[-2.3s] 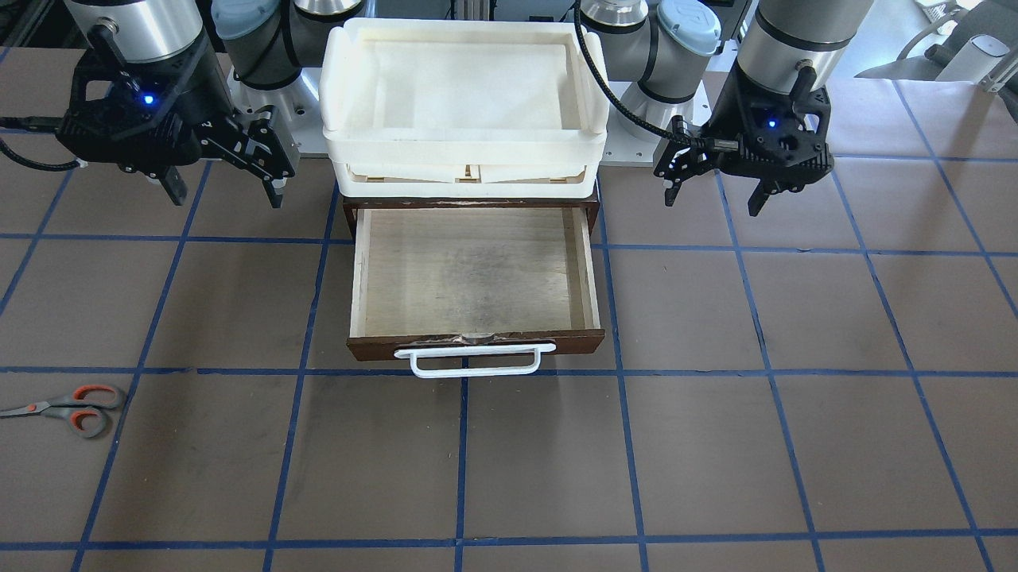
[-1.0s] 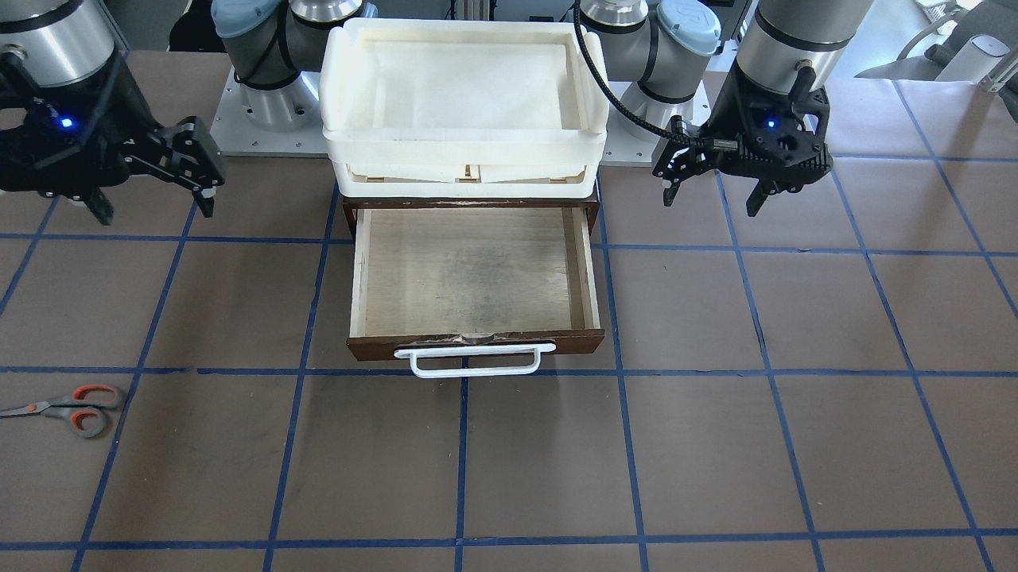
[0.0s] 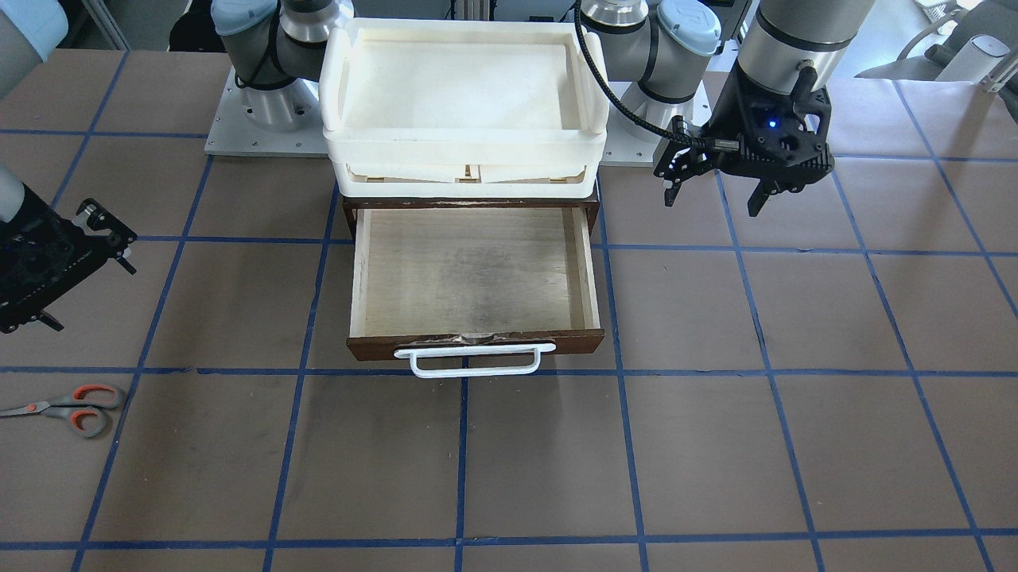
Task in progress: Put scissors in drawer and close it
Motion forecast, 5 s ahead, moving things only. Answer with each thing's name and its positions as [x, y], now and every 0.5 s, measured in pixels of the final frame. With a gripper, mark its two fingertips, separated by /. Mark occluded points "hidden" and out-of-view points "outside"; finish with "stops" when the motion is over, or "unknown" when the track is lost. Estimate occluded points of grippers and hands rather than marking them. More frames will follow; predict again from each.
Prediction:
orange and grey scissors: [64, 410] [64, 410] [64, 410] [64, 410] [64, 406] [64, 403] [47, 401] [35, 392] [102, 350] [246, 318] [389, 286]
robot's right gripper: [132, 275]/[65, 325] [59, 332]/[5, 388] [48, 361]/[15, 420] [63, 368]/[40, 425] [68, 373]/[48, 425] [68, 387]/[58, 413] [59, 393]/[51, 412] [22, 387]/[13, 406] [67, 338]/[59, 359] [217, 278]/[212, 298] [384, 262]/[384, 281]

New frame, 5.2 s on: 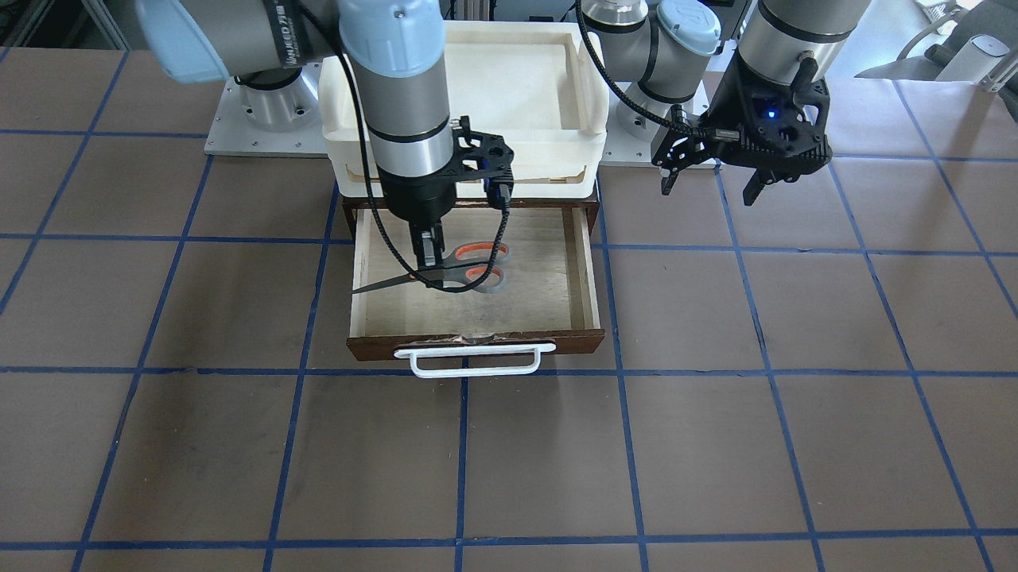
orange and grey scissors: [444, 273] [483, 283] [488, 287] [488, 288] [489, 291] [490, 295] stops
robot's left gripper: [743, 200]/[668, 191] [743, 201]/[668, 192] [743, 201]/[668, 192] [743, 201]/[668, 192] [743, 201]/[668, 192] [743, 201]/[668, 192] [742, 201]/[668, 192] [740, 201]/[666, 192] [745, 205]/[671, 197] [755, 227]/[681, 221] [751, 257]/[675, 254]
robot's right gripper: [432, 267]/[434, 285] [478, 278]/[482, 295] [483, 279]/[487, 295] [484, 279]/[488, 296] [483, 278]/[487, 294] [480, 271]/[486, 301] [467, 260]/[475, 312] [411, 260]/[395, 314] [319, 233]/[264, 282] [307, 214]/[225, 247] [323, 181]/[237, 197]

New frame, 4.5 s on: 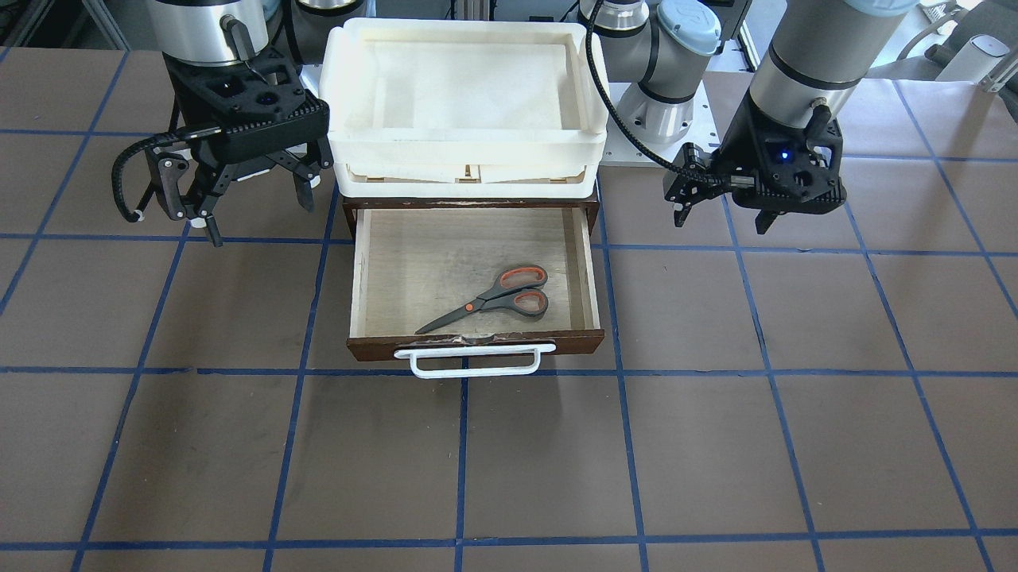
orange and grey scissors: [491, 300] [491, 300] [491, 300] [491, 300] [491, 300] [491, 300] [491, 300] [491, 300] [490, 295] [488, 287] [485, 279]
wooden drawer with white handle: [474, 284] [474, 284] [474, 284] [474, 284] [474, 284] [474, 284] [474, 284] [474, 284] [473, 279] [472, 269] [471, 260]
robot's left gripper: [755, 227]/[681, 221] [750, 258]/[675, 255] [702, 309]/[627, 310] [652, 350]/[581, 355] [608, 386]/[541, 394] [579, 405]/[515, 412] [576, 395]/[511, 401] [575, 381]/[511, 387] [575, 368]/[511, 374] [573, 355]/[508, 361] [572, 346]/[507, 352]
robot's right gripper: [307, 214]/[225, 247] [323, 181]/[237, 196] [345, 155]/[264, 169] [334, 156]/[252, 159] [326, 170]/[241, 171] [328, 178]/[242, 181] stops

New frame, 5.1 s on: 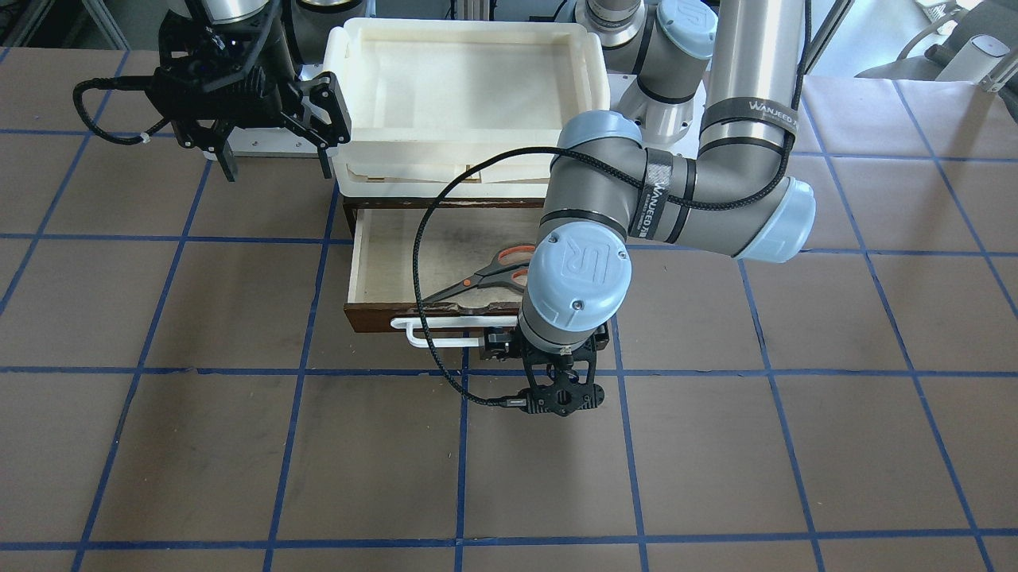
orange and grey scissors: [485, 278] [487, 272] [489, 266] [490, 259] [489, 246] [488, 233] hidden hidden hidden hidden hidden
wooden drawer with white handle: [471, 259] [471, 253] [472, 246] [473, 238] [473, 227] [474, 215] [474, 208] [473, 202] [473, 197] stops
robot's left gripper: [572, 347]/[507, 354] [563, 360]/[500, 367] [558, 336]/[495, 344] [559, 320]/[497, 328] [559, 302]/[497, 309] [558, 285]/[498, 293] [560, 272]/[501, 281] [562, 261]/[504, 272] [561, 254]/[503, 264] [560, 247]/[503, 259] [559, 243]/[502, 255]

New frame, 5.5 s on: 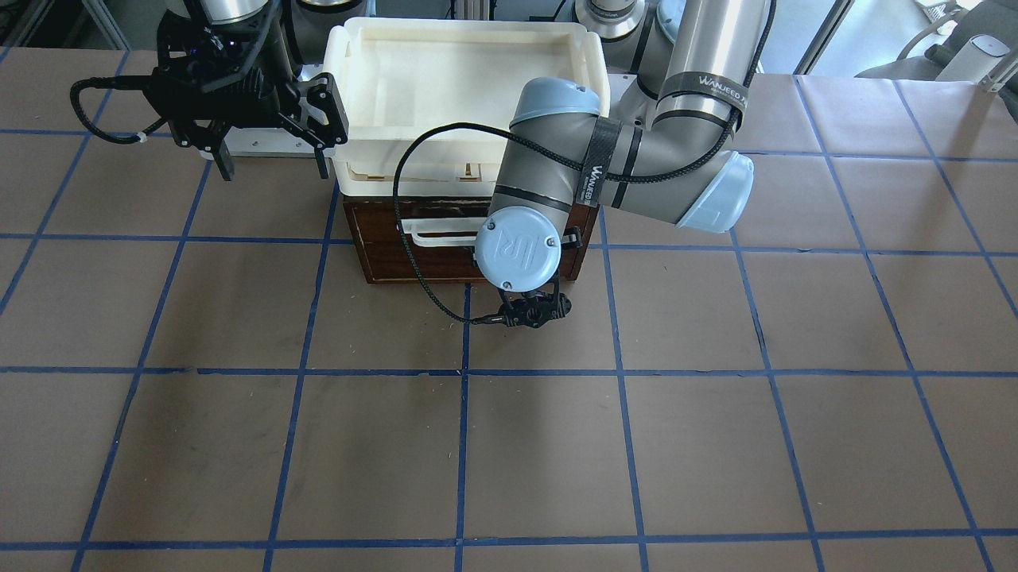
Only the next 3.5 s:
robot's left gripper: [558, 238]/[501, 250] [562, 253]/[502, 265] [610, 292]/[541, 301] [727, 287]/[644, 287] [808, 261]/[722, 259] [798, 250]/[716, 247] [788, 240]/[708, 240] [789, 239]/[710, 240]

